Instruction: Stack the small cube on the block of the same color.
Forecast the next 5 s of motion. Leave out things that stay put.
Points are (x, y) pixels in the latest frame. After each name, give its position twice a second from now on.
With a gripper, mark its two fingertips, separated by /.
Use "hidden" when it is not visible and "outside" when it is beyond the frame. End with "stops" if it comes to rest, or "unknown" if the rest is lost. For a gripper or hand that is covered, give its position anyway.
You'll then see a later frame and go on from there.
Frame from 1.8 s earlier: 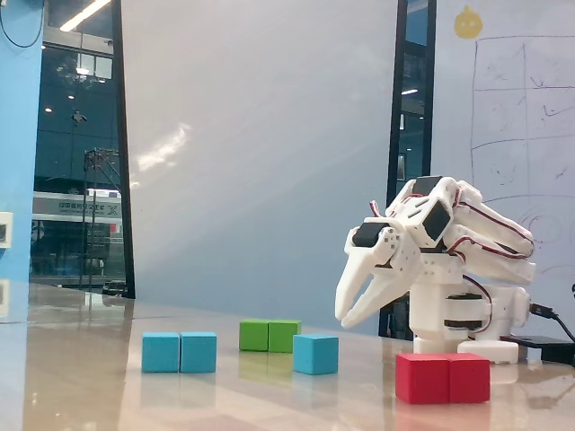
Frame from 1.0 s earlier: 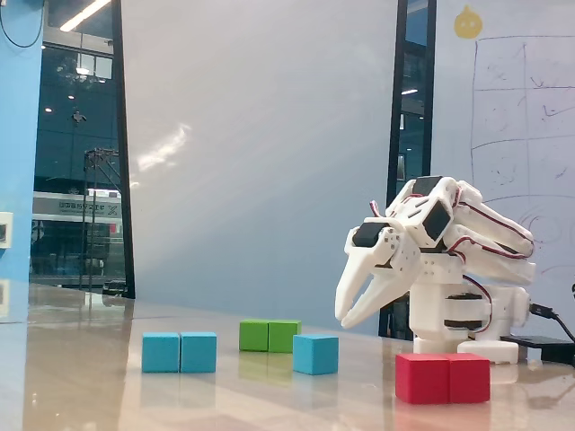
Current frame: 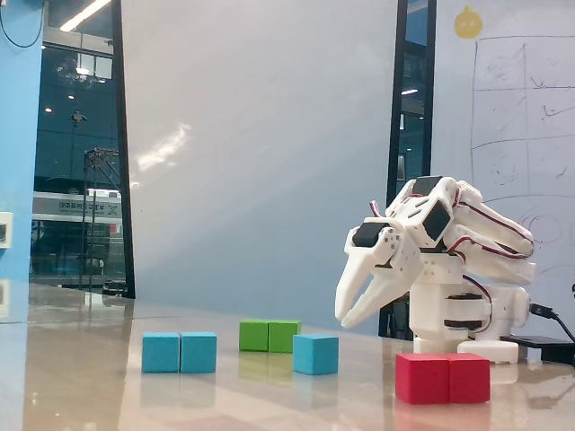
gripper: (344, 324)/(343, 323) (344, 324)/(343, 323) (348, 326)/(348, 325) (327, 283)/(326, 283) (347, 326)/(346, 326) (341, 330)/(312, 327) (338, 338)/(302, 338) (324, 339)/(288, 339) (326, 341)/(290, 342) (327, 342)/(291, 343) (322, 355)/(286, 357)

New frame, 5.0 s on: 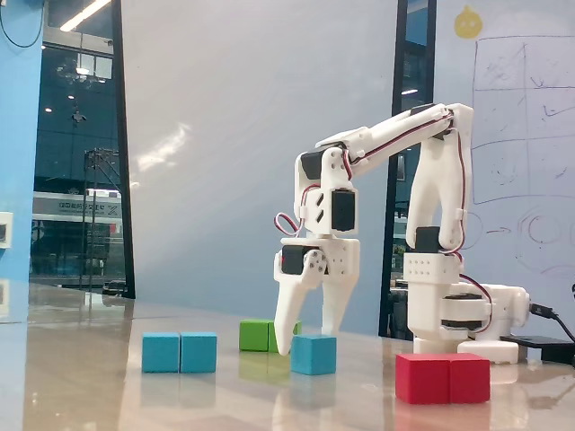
small blue cube: (314, 354) (313, 354) (298, 319) (238, 274) (213, 281) (199, 302) (198, 315) stops
gripper: (322, 355)/(286, 357) (321, 355)/(298, 356) (312, 330)/(287, 329) (245, 268)/(219, 260) (215, 297)/(189, 292) (206, 308)/(180, 303) (208, 318)/(182, 313) (208, 318)/(181, 313) (207, 317)/(162, 310) (199, 310)/(157, 303) (240, 261)/(237, 260)

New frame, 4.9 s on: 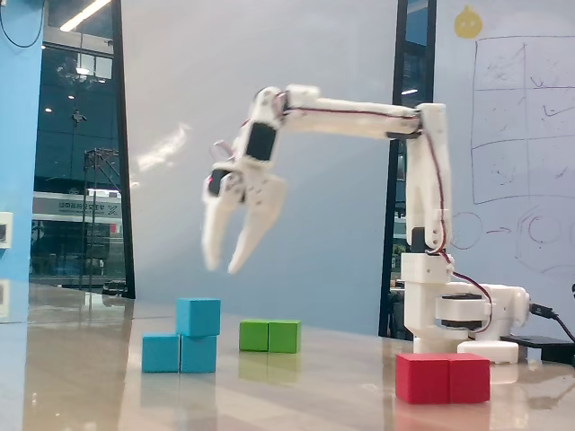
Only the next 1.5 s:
gripper: (227, 273)/(217, 270) (302, 257)/(298, 255) (341, 298)/(337, 294) (346, 323)/(342, 319)

